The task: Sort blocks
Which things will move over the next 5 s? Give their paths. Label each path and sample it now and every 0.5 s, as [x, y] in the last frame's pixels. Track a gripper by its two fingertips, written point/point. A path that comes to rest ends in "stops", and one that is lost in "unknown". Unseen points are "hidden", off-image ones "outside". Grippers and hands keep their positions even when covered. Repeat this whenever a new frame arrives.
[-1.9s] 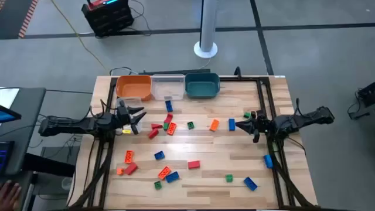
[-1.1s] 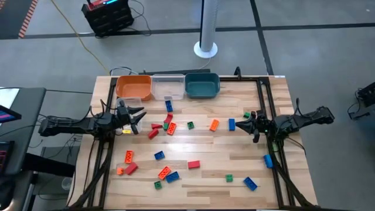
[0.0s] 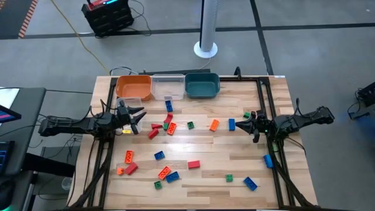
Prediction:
robot's left gripper: [144, 109]/[146, 113] [144, 109]/[146, 113] [144, 109]/[146, 113] [144, 109]/[146, 113] [144, 108]/[145, 109] [145, 109]/[145, 109] [145, 109]/[145, 109] [146, 106]/[147, 107] [147, 102]/[149, 104] [139, 102]/[141, 104] [137, 102]/[139, 103]
robot's right gripper: [235, 125]/[235, 124] [235, 125]/[235, 124] [235, 125]/[235, 124] [235, 123]/[235, 122] [246, 95]/[246, 95] [248, 93]/[248, 93] [245, 94]/[245, 94] [229, 102]/[229, 102] [211, 103]/[211, 101] [195, 123]/[195, 114] [192, 130]/[190, 122]

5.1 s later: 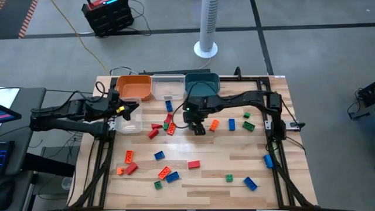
small green brick: [190, 125] [191, 123] [191, 121] hidden [209, 90] [209, 91] [209, 92] [209, 92] [209, 92] [209, 92] hidden
small green brick: [247, 115] [247, 115] [247, 115] [247, 115] [247, 115] [247, 115] [247, 115] hidden hidden [223, 101] [202, 90]
robot's left gripper: [137, 102]/[139, 104] [136, 105]/[139, 107] [136, 106]/[139, 108] [136, 106]/[139, 108] [140, 110]/[143, 111] stops
robot's right gripper: [191, 130]/[189, 122] [192, 132]/[189, 123] [190, 128]/[190, 125] [198, 99]/[199, 95] [207, 87]/[210, 83] [219, 98]/[223, 91] [241, 117]/[246, 111] [246, 116]/[250, 110] [246, 119]/[249, 115] [229, 108]/[230, 106] [202, 93]/[203, 91]

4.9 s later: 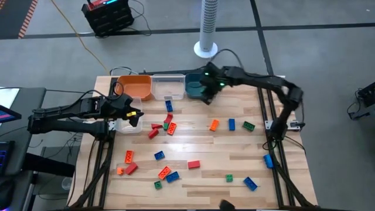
long green brick: [248, 126] [248, 126] [248, 126] [248, 126] [248, 126] [234, 115] [216, 103] [199, 90] [198, 86] stops
blue brick: [231, 124] [231, 124] [231, 124] [231, 124] [231, 124] [229, 124] [226, 124] [224, 124] stops
robot's left gripper: [141, 110]/[144, 113] [141, 111]/[144, 113] [141, 112]/[144, 115] [141, 114]/[144, 117] [141, 114]/[144, 117] [141, 114]/[144, 117] [142, 114]/[144, 117] [142, 115]/[144, 117] [148, 128]/[150, 131] [162, 124]/[164, 129] [157, 126]/[158, 130]
robot's right gripper: [203, 94]/[204, 92] [203, 92]/[207, 88] [223, 108]/[227, 102] [249, 128]/[252, 122] [245, 127]/[249, 119] [247, 132]/[250, 125] [228, 117]/[229, 114] [196, 92]/[199, 89] [201, 82]/[206, 77] [201, 78]/[204, 71] [203, 76]/[207, 68]

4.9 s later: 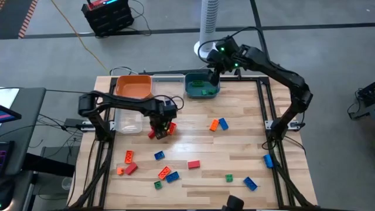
red brick: [153, 134] [152, 140] [148, 148] [144, 155] [141, 160] hidden hidden hidden [142, 153] [147, 121] [139, 93]
robot's left gripper: [157, 126]/[159, 130] [155, 126]/[156, 127] [157, 125]/[158, 126] [149, 150]/[147, 159] [146, 160]/[145, 168] [142, 156]/[140, 164] [140, 156]/[138, 164] [141, 156]/[140, 162] [147, 152]/[146, 157] [154, 115]/[156, 119] [136, 83]/[140, 85]

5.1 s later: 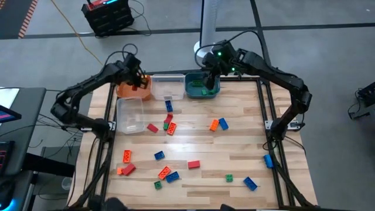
red brick: [137, 87] [141, 89] [144, 90] [148, 91] [148, 91] [148, 91] hidden hidden hidden hidden [148, 91]
red brick: [152, 128] [152, 128] [152, 128] [152, 128] [152, 128] [152, 129] [156, 121] [159, 114] [162, 108] hidden hidden
robot's left gripper: [135, 80]/[139, 81] [134, 82]/[141, 85] [151, 94]/[153, 101] [157, 120]/[156, 128] [152, 121]/[149, 129] [151, 124]/[147, 132] [150, 126]/[146, 133] [154, 125]/[153, 129] [153, 101]/[155, 105] [138, 82]/[141, 85] [136, 87]/[140, 89]
robot's right gripper: [197, 78]/[201, 70] [198, 79]/[202, 71] [201, 74]/[205, 66] [201, 73]/[205, 65] [200, 77]/[203, 69] [199, 77]/[203, 68] [199, 76]/[203, 68] [200, 76]/[203, 68] [205, 70]/[209, 62] [198, 78]/[202, 70] [192, 74]/[197, 68]

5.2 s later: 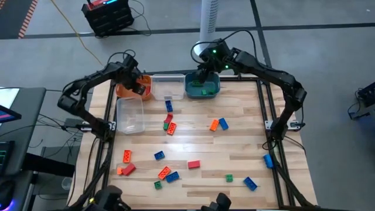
red brick: [168, 119] [168, 119] [168, 119] [168, 119] [168, 119] [168, 118] [167, 113] [165, 108] [160, 103] [153, 98] [146, 93]
robot's left gripper: [135, 89]/[138, 91] [134, 87]/[140, 90] [153, 101]/[158, 105] [165, 115]/[170, 117] [166, 115]/[173, 118] [167, 112]/[175, 115] [169, 117]/[173, 119] [171, 108]/[175, 110] [147, 85]/[151, 87] [138, 86]/[142, 87] [137, 84]/[144, 87]
robot's right gripper: [192, 73]/[197, 68] [192, 74]/[197, 68] [194, 76]/[198, 69] [196, 82]/[198, 74] [193, 87]/[194, 78] stops

